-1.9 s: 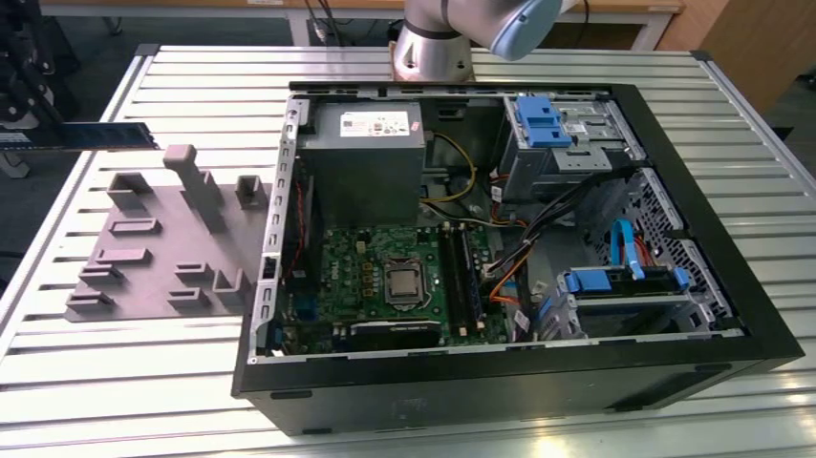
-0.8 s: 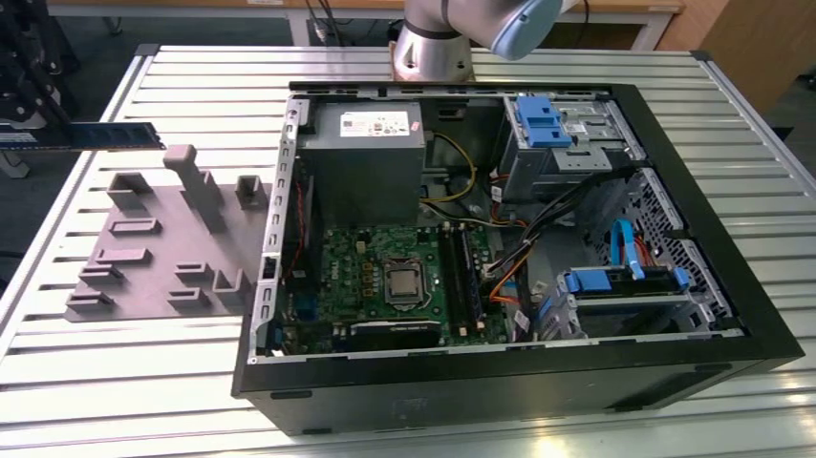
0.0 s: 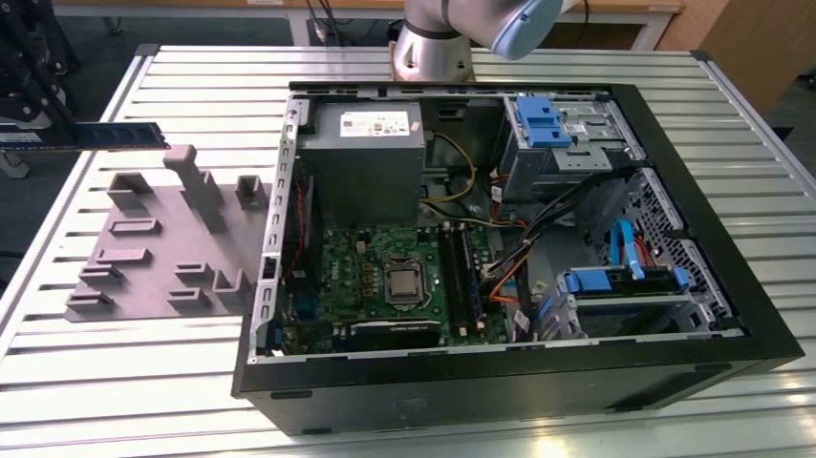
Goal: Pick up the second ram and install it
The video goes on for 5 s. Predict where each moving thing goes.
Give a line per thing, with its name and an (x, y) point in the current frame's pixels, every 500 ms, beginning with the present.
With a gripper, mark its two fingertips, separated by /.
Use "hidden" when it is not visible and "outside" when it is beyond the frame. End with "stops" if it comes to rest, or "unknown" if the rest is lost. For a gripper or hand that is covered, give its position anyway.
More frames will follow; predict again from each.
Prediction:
blue RAM stick: (70, 136) (73, 136) (76, 136) (80, 136) (83, 136) (87, 136) (92, 136) (98, 136) (104, 136) (108, 136) (112, 136)
gripper: (68, 141)/(66, 145) (70, 141)/(68, 145) (73, 141)/(71, 145) (76, 141)/(74, 145) (79, 141)/(77, 145) (82, 141)/(80, 145) (88, 141)/(86, 145) (94, 141)/(92, 145) (99, 141)/(97, 144) (103, 141)/(101, 144) (106, 141)/(105, 144)

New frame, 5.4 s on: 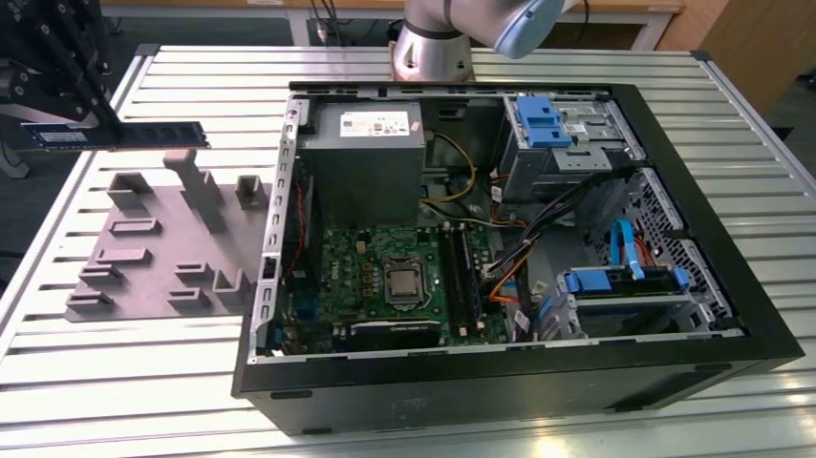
blue RAM stick: (116, 136) (121, 136) (126, 136) (131, 136) (137, 136) (141, 135) (144, 135) (147, 135) (150, 135) stops
gripper: (111, 141)/(109, 144) (116, 141)/(114, 144) (120, 140)/(119, 144) (125, 140)/(123, 144) (130, 140)/(128, 144) (134, 140)/(132, 144) (137, 140)/(135, 144) (139, 140)/(138, 144) (142, 140)/(140, 144) (145, 140)/(144, 144) (148, 140)/(147, 144)

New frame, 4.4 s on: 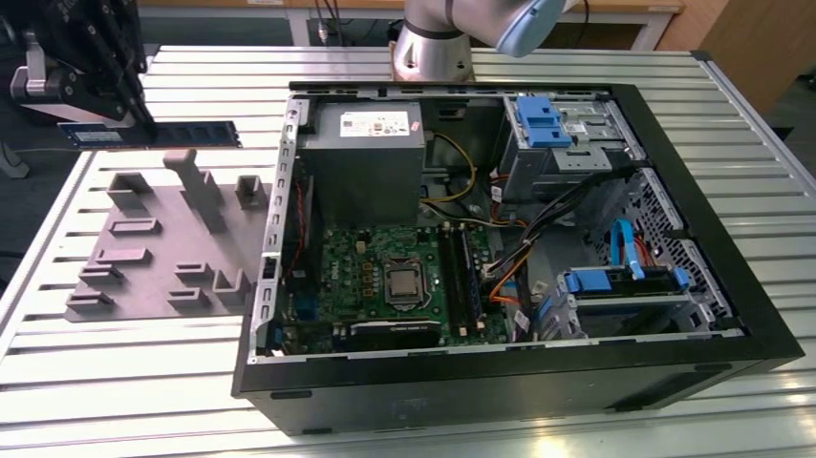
blue RAM stick: (152, 135) (155, 135) (159, 135) (162, 135) (164, 135) (166, 135) (168, 135) (171, 135) (175, 135) stops
gripper: (144, 140)/(143, 144) (148, 140)/(146, 144) (151, 140)/(150, 144) (154, 140)/(152, 143) (155, 140)/(154, 143) (157, 140)/(156, 143) (159, 140)/(158, 143) (162, 140)/(161, 143) (166, 140)/(164, 143) stops

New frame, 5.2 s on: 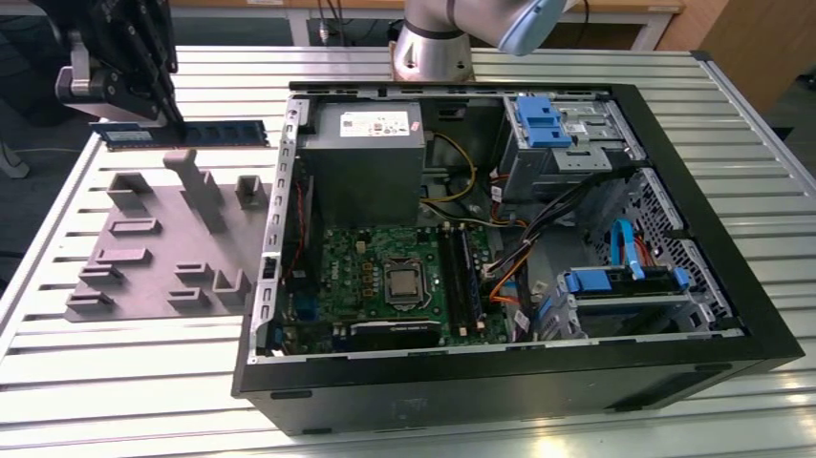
blue RAM stick: (182, 135) (191, 135) (200, 135) (209, 135) (218, 135) (227, 134) (237, 134) (244, 134) (251, 134) (258, 134) (265, 134)
gripper: (173, 140)/(172, 143) (181, 140)/(180, 143) (190, 139)/(189, 143) (200, 139)/(199, 143) (208, 139)/(207, 143) (217, 139)/(216, 142) (226, 139)/(225, 142) (235, 139)/(234, 142) (243, 139)/(242, 142) (250, 138)/(250, 142) (254, 138)/(253, 142)

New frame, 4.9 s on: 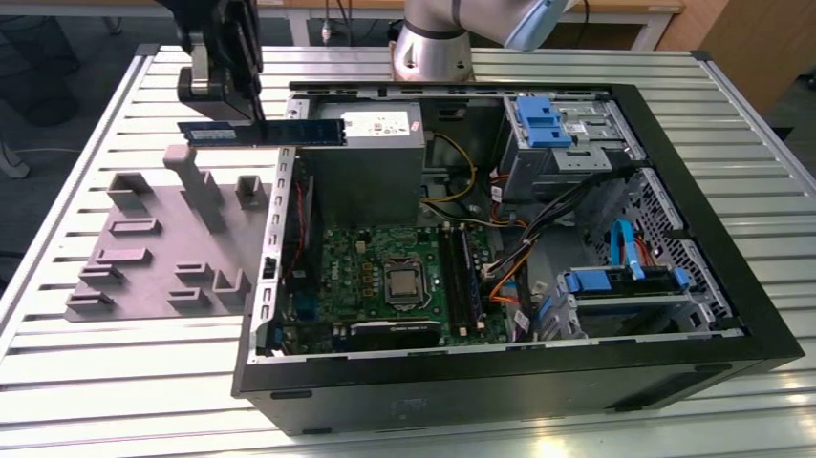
blue RAM stick: (264, 134) (271, 134) (278, 134) (285, 134) (295, 134) (300, 133) (305, 132) (312, 132) (320, 132) (327, 132) (335, 132)
gripper: (253, 138)/(253, 142) (258, 138)/(257, 142) (265, 138)/(264, 142) (275, 138)/(274, 141) (284, 138)/(283, 141) (289, 138)/(289, 141) (294, 138)/(293, 141) (303, 138)/(302, 141) (309, 137)/(308, 141) (316, 137)/(316, 141) (323, 137)/(323, 140)

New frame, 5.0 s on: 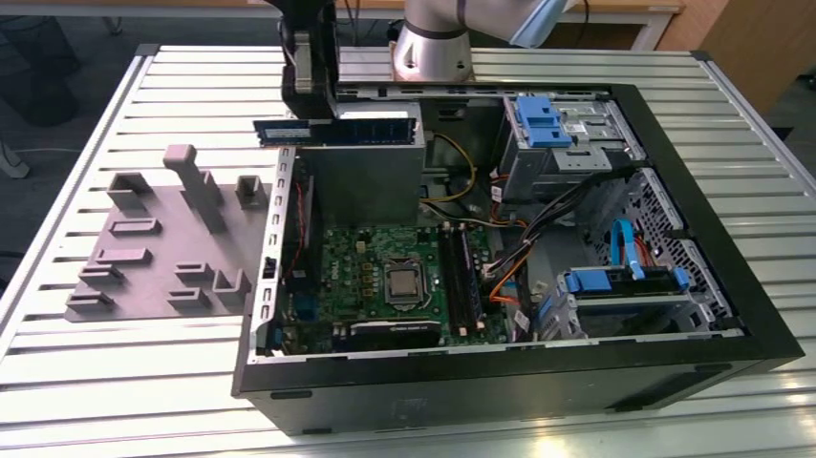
blue RAM stick: (335, 132) (344, 132) (353, 132) (363, 132) (372, 132) (383, 132) (391, 132) (401, 131) (412, 131) (423, 131) (434, 131)
gripper: (323, 137)/(323, 140) (332, 137)/(332, 140) (341, 137)/(341, 140) (352, 137)/(351, 140) (361, 136)/(361, 140) (372, 136)/(372, 140) (381, 136)/(382, 139) (390, 136)/(390, 139) (399, 136)/(399, 139) (408, 136)/(408, 139) (418, 135)/(419, 139)

